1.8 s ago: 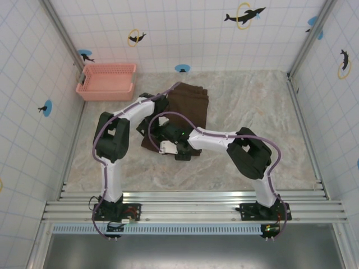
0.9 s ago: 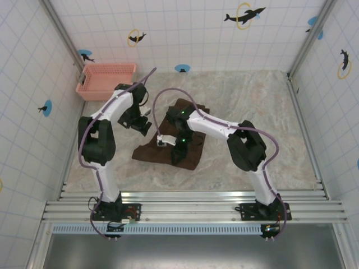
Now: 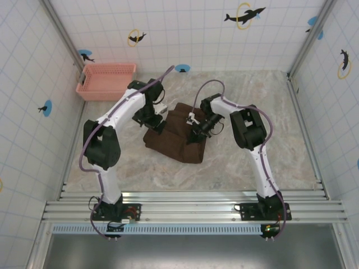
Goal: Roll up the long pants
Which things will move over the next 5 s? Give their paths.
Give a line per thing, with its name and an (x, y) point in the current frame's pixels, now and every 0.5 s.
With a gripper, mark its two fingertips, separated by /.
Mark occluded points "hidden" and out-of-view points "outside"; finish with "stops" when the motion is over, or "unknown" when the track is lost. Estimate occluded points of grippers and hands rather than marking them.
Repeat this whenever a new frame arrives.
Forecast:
brown long pants: (180, 135) (181, 134) (181, 134) (181, 135) (180, 134) (178, 132) (177, 139) (178, 145) (182, 138) stops
left gripper: (158, 134)/(161, 132) (166, 145)/(169, 142) (166, 145)/(169, 142) (167, 145)/(169, 143) (166, 145)/(169, 143) (166, 144)/(168, 142) (158, 136)/(161, 134) (150, 127)/(153, 125) (160, 132)/(162, 130) (170, 135)/(173, 132) (177, 136)/(179, 134)
right gripper: (187, 142)/(189, 144) (195, 140)/(199, 141) (190, 140)/(194, 141) (197, 154)/(201, 155) (190, 161)/(199, 163) (185, 161)/(194, 163) (180, 160)/(185, 161) (179, 157)/(182, 158) (187, 141)/(189, 143) (194, 137)/(197, 139) (191, 147)/(199, 151)

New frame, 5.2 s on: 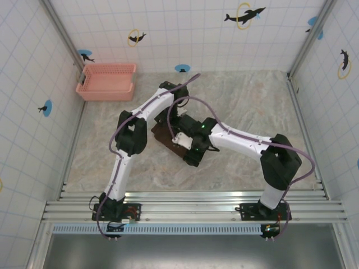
brown long pants: (182, 138) (181, 135) (176, 136) (185, 124) (190, 122) (192, 122) (193, 122) (194, 122) (190, 114) (162, 76) (118, 59)
left gripper: (177, 136)/(179, 134) (176, 135)/(179, 133) (167, 129)/(170, 127) (166, 117)/(168, 115) (179, 124)/(182, 120) (186, 120)/(192, 110) (190, 122)/(197, 112) (194, 123)/(201, 114) (187, 112)/(190, 110) (157, 78)/(160, 75) (116, 65)/(119, 60)
right gripper: (185, 160)/(195, 165) (185, 161)/(196, 163) (185, 152)/(192, 154) (184, 141)/(187, 143) (188, 137)/(191, 141) (190, 138)/(192, 141) (191, 137)/(194, 141) (192, 137)/(195, 141) (200, 138)/(205, 143) (223, 146)/(230, 152) (221, 148)/(229, 154)

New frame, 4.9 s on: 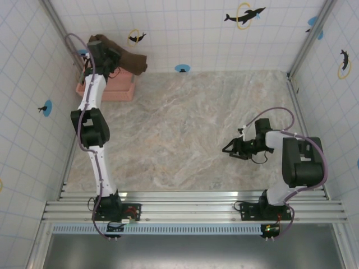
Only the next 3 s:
brown long pants: (119, 55) (114, 73) (108, 92) stops
pink plastic basket: (107, 82) (108, 82) (107, 92) stops
left gripper: (117, 61)/(120, 57) (110, 78)/(113, 74) (98, 95)/(101, 82) (114, 119)/(116, 108) (131, 142)/(131, 133) (140, 140)/(143, 126) (141, 141)/(145, 128)
right gripper: (222, 150)/(229, 156) (218, 140)/(226, 145) (206, 140)/(220, 145) (222, 130)/(229, 136) (237, 120)/(238, 128) (243, 124)/(243, 136) (237, 128)/(237, 141)

